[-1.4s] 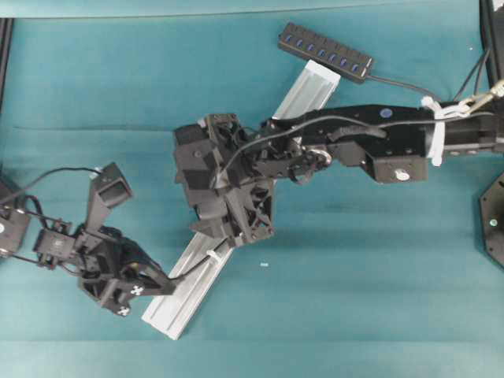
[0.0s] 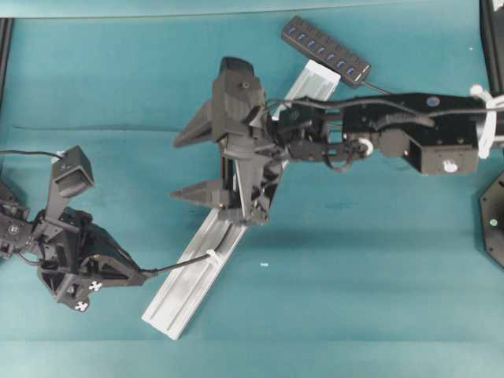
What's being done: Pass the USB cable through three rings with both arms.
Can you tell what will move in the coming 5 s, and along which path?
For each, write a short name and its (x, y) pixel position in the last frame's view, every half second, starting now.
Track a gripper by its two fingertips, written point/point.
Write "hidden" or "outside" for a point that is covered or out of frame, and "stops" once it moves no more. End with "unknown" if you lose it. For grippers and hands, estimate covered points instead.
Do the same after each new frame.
robot's left gripper: (143, 273)/(144, 278) (141, 272)/(142, 277) (141, 272)/(141, 276) (138, 256)/(142, 293) (137, 252)/(135, 294) (124, 229)/(107, 282) (92, 206)/(70, 266) (88, 199)/(67, 257) (83, 186)/(63, 247) (80, 185)/(60, 246) (77, 183)/(56, 244)
robot's right gripper: (175, 194)/(177, 135) (168, 185)/(176, 129) (167, 184)/(176, 128) (167, 185)/(176, 129) (166, 190)/(176, 134) (165, 188)/(174, 131) (183, 201)/(190, 141) (254, 190)/(259, 131) (310, 195)/(312, 137) (357, 200)/(354, 142) (369, 196)/(366, 139)

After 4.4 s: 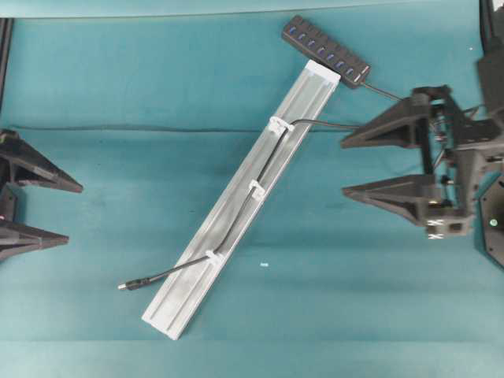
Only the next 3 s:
robot's left gripper: (81, 185)/(60, 246) (79, 184)/(58, 245) (69, 180)/(46, 241) (68, 179)/(44, 241) (66, 180)/(43, 239) (66, 178)/(42, 239) (70, 181)/(47, 241)
robot's right gripper: (351, 198)/(348, 139) (368, 199)/(365, 142) (369, 195)/(367, 138) (369, 191)/(366, 134) stops

